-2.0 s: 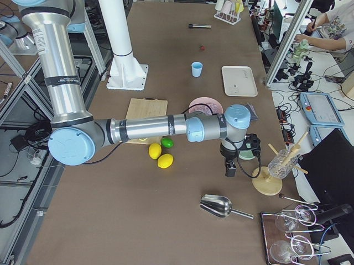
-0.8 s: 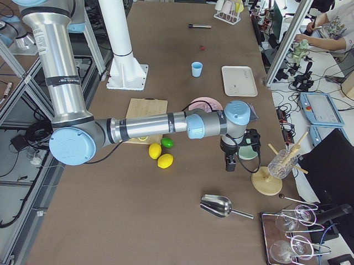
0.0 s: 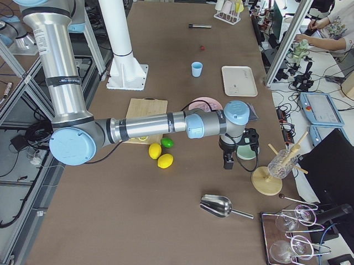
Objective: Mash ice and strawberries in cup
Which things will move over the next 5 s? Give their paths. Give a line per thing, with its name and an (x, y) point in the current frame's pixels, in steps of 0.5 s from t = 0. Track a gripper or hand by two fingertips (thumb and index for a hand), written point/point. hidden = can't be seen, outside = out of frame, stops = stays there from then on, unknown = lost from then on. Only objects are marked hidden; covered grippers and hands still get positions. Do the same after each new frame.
clear ice cube: hidden hidden hidden (211, 113) (211, 113) (211, 113) (211, 113) (211, 113) (211, 112) (211, 112) (211, 105)
robot's right gripper: (224, 149)/(226, 166) (227, 132)/(230, 149) (224, 93)/(226, 106) (212, 91)/(215, 102) (209, 97)/(211, 107) (208, 101)/(212, 111) (208, 105)/(212, 114) (208, 108)/(211, 115) (208, 111)/(211, 118) (209, 111)/(210, 114) (209, 102)/(210, 105)

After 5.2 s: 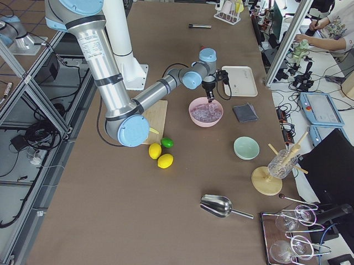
clear ice cube: (211, 102) (206, 84) (201, 66) hidden hidden hidden hidden hidden hidden hidden hidden
hand on the left: (297, 36)/(294, 39) (297, 36)/(294, 39) (297, 36)/(294, 39) (297, 36)/(294, 39) (297, 36)/(294, 39) (297, 36)/(294, 39) (297, 36)/(294, 39) (312, 24)/(310, 23) (317, 21)/(316, 19) (316, 21)/(314, 18) (313, 19)/(311, 16)
robot's right gripper: (209, 94)/(210, 97) (203, 67)/(203, 70) (199, 55)/(199, 57) (199, 58)/(199, 60) (198, 59)/(199, 62) (198, 60)/(198, 63) (204, 54)/(205, 62) (210, 68)/(214, 77) (201, 90)/(208, 99) (205, 99)/(212, 108) (204, 105)/(211, 114)

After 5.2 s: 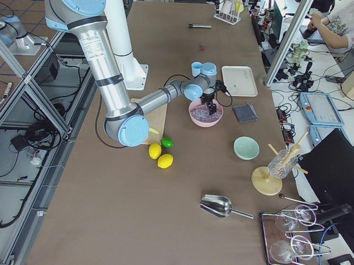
clear ice cube: (210, 116) (210, 116) (210, 116) (209, 115) (209, 115) (208, 109) (207, 99) (207, 72) (204, 62) (198, 65) hidden
hand on the left: (311, 18)/(310, 15) (304, 27)/(302, 27) (297, 35)/(294, 39) stops
robot's right gripper: (203, 105)/(211, 114) (203, 107)/(211, 116) (203, 108)/(210, 117) (203, 109)/(209, 117) (204, 112)/(208, 117) (203, 108)/(205, 111) (205, 96)/(207, 99) (208, 66)/(209, 69) (202, 55)/(203, 58) (198, 63)/(198, 65) (196, 64)/(197, 67)

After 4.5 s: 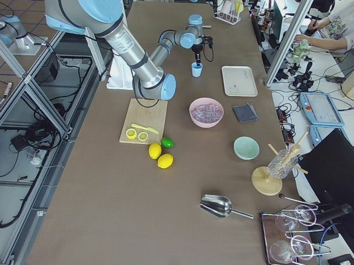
robot's right gripper: (198, 62)/(198, 65) (196, 64)/(197, 67) (198, 62)/(199, 68) (210, 58)/(210, 66) (212, 83)/(213, 93) (211, 102)/(212, 111) (211, 108)/(213, 117) (209, 106)/(211, 116) (208, 108)/(209, 117) stops

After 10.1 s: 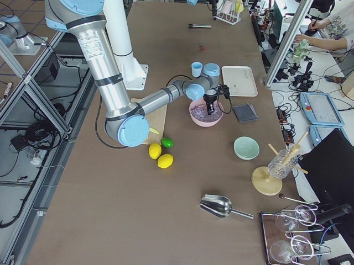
clear ice cube: (211, 114) (212, 102) (209, 89) (203, 77) (196, 64) hidden hidden hidden hidden hidden hidden
hand on the left: (297, 36)/(294, 39) (297, 36)/(294, 39) (297, 36)/(294, 39) (297, 36)/(294, 39) (297, 36)/(294, 39) (301, 30)/(297, 32) (306, 23)/(301, 24) (310, 18)/(304, 18) outside outside outside
hand on the right: (313, 28)/(309, 29) (313, 28)/(310, 29) (314, 28)/(310, 29) (314, 28)/(310, 29) (314, 28)/(310, 29) (315, 22)/(312, 23) (317, 16)/(313, 17) (318, 11)/(315, 13) outside outside outside
robot's left gripper: (215, 15)/(214, 20) (215, 15)/(214, 20) (215, 15)/(214, 20) (215, 16)/(214, 21) (215, 16)/(215, 21) (216, 16)/(215, 21) (216, 17)/(216, 22) (216, 17)/(216, 22) (215, 22)/(215, 26) (210, 33)/(210, 38) (207, 39)/(206, 44)
robot's right gripper: (209, 111)/(209, 114) (211, 99)/(212, 102) (207, 71)/(208, 74) (198, 59)/(198, 62) (196, 61)/(196, 63) (198, 61)/(198, 63) (199, 60)/(199, 63) (200, 56)/(200, 64) (213, 64)/(213, 74) (221, 99)/(225, 112) (220, 116)/(224, 131)

